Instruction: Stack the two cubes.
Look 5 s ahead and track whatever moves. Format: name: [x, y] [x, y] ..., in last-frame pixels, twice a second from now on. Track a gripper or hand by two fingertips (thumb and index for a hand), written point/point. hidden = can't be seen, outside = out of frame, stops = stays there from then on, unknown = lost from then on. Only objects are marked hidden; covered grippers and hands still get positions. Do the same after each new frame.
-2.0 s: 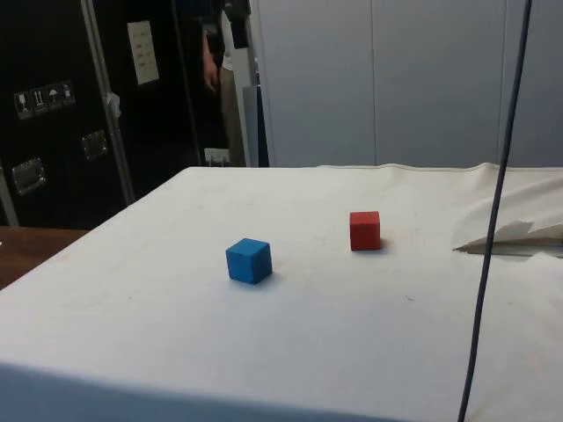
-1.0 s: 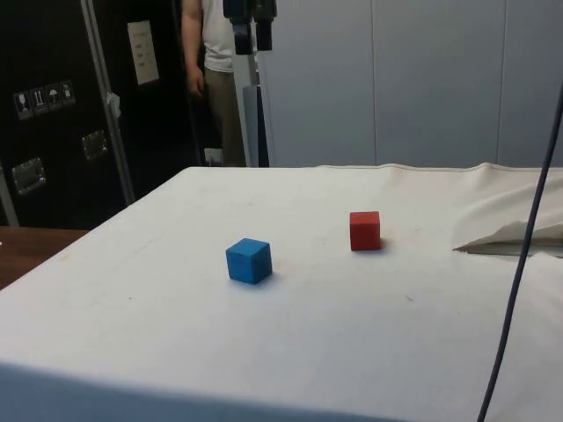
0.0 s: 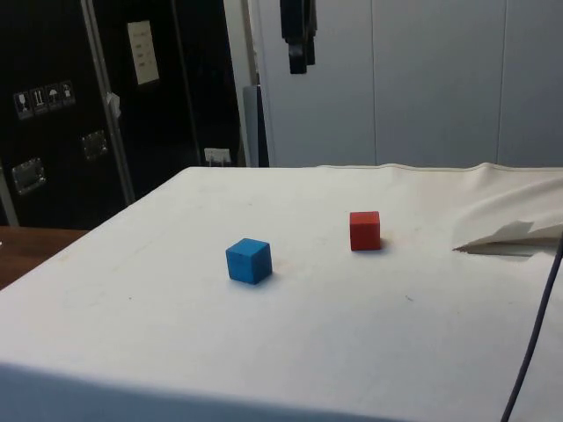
robot gripper: [298, 72]/[308, 64] [325, 89]/[328, 75] [339, 114]/[339, 97] [350, 130]/[348, 114] [354, 152]/[352, 137] [356, 182]/[352, 165] [362, 201]/[356, 183] [369, 213]/[364, 195] [375, 222]/[369, 202] [370, 231]/[365, 209] [369, 235]/[363, 213]
human hand: outside [198, 84]/[195, 91] [195, 91]/[192, 98] [209, 90]/[207, 98] outside [215, 84]/[213, 90] [212, 87]/[210, 93] [208, 91]/[205, 97] [201, 93]/[197, 100] outside [226, 84]/[224, 90]

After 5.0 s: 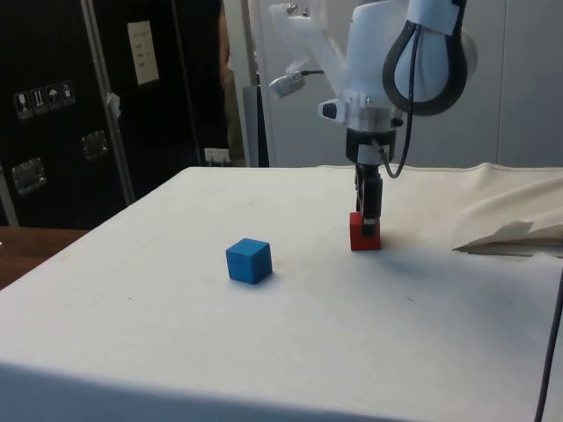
red cube: [365, 231] [364, 230] [364, 230] [358, 213] [349, 185] [337, 167] [320, 166] [296, 176] [271, 189] [255, 211] [247, 229]
robot gripper: [369, 235]/[363, 213] [369, 240]/[364, 219] [369, 245]/[364, 226] [363, 230]/[359, 213] [354, 202]/[351, 188] [341, 185]/[339, 173] [324, 183]/[323, 171] [300, 194]/[299, 180] [274, 207]/[274, 192] [258, 230]/[259, 213] [249, 248]/[251, 229]
human hand: [226, 84]/[224, 90] [218, 86]/[215, 92] [209, 88]/[205, 95] outside outside outside [198, 86]/[194, 92] [211, 83]/[206, 89] [201, 90]/[198, 96] outside outside

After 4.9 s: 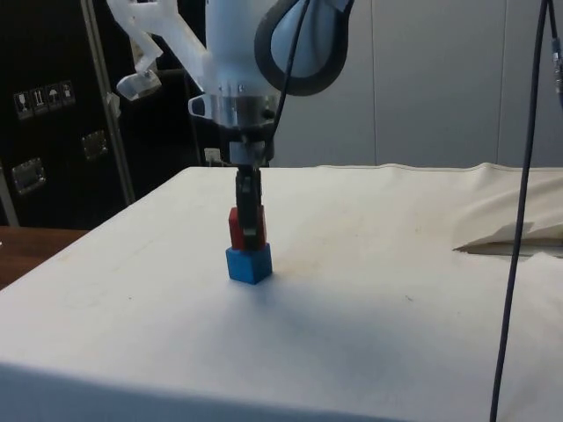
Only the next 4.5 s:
robot gripper: [250, 247]/[252, 229] [247, 252]/[250, 233] [244, 250]/[247, 230] [244, 252]/[248, 230] [245, 253]/[249, 228] [241, 236]/[246, 212] [234, 207]/[242, 186] [229, 187]/[241, 168] [226, 173]/[242, 155] [223, 164]/[243, 147]
human hand: outside [195, 91]/[192, 97] [182, 89]/[178, 95] outside outside outside [194, 85]/[189, 91] [201, 87]/[197, 94] [214, 90]/[210, 97] [222, 92]/[217, 99]

